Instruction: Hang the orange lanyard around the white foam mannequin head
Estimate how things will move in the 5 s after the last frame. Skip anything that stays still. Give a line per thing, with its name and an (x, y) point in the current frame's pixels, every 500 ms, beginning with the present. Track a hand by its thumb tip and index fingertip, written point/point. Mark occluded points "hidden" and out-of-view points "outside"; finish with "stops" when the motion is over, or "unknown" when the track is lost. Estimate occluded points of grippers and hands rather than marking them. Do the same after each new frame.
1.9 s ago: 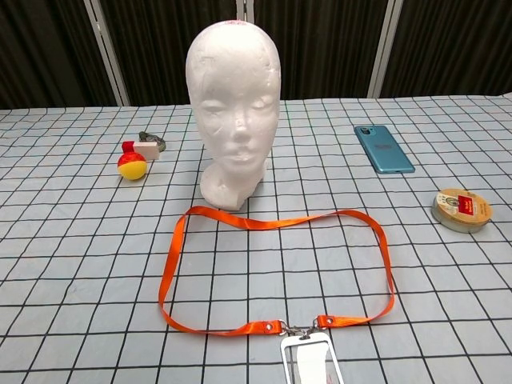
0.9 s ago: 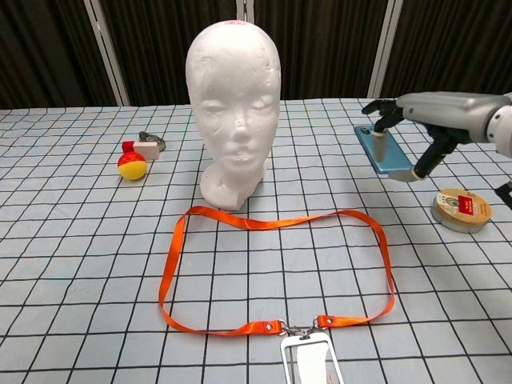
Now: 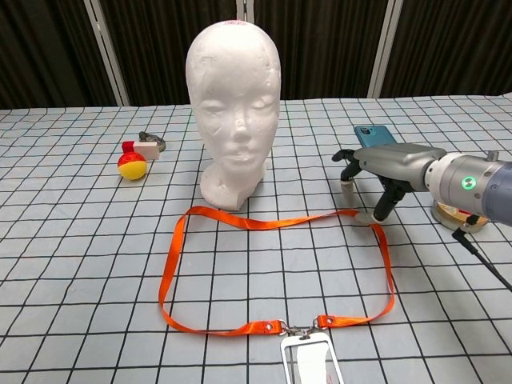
left robot hand: outside outside outside (0, 148)/(6, 106) (72, 169)/(86, 135) (149, 198)/(166, 172) (176, 215)/(190, 194) (182, 220)/(192, 206) (182, 219)/(189, 216) (178, 216)/(182, 219) (158, 200)/(164, 200)
right robot hand: (354, 215)/(349, 206) (346, 218)/(341, 209) (340, 222)/(339, 216) (339, 218)/(340, 213) (334, 211)/(335, 207) (326, 206)/(327, 201) (324, 205)/(325, 200) (326, 205)/(327, 200) (327, 204)/(328, 199) (330, 201)/(330, 196) (332, 191)/(333, 188)

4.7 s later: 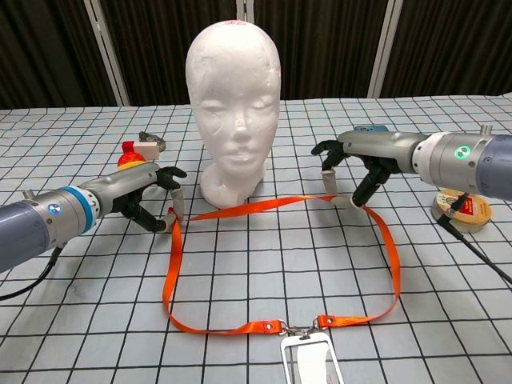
orange lanyard with badge holder: (278, 286) (272, 273) (244, 229) (221, 166) (226, 119) (229, 116) (238, 130) (269, 178) (266, 186) stops
left robot hand: (175, 215)/(179, 218) (144, 182)/(151, 181) (108, 117)/(117, 117) (99, 46)/(108, 46) (108, 13)/(115, 11) (122, 17)/(128, 12) (144, 57)/(153, 33) (122, 68)/(127, 3) (19, 70)/(16, 0) outside outside
right robot hand: (331, 199)/(332, 195) (330, 179)/(330, 176) (317, 119)/(318, 114) (307, 29)/(309, 23) (308, 0)/(309, 0) (307, 1)/(308, 0) (307, 5)/(308, 0) (330, 27)/(320, 0) (449, 2)/(432, 0) (437, 94)/(387, 94) (390, 180)/(325, 181)

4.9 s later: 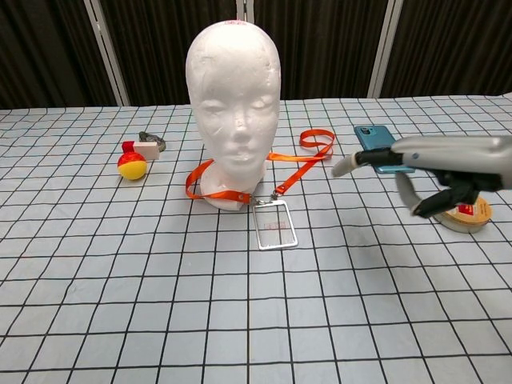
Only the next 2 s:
orange lanyard with badge holder: (266, 186) (266, 186) (266, 191) (266, 214) (266, 235)
right robot hand: (400, 173)/(333, 174) (324, 224)/(273, 229) (315, 242)/(265, 248) (322, 279)/(266, 289) (342, 332)/(273, 346)

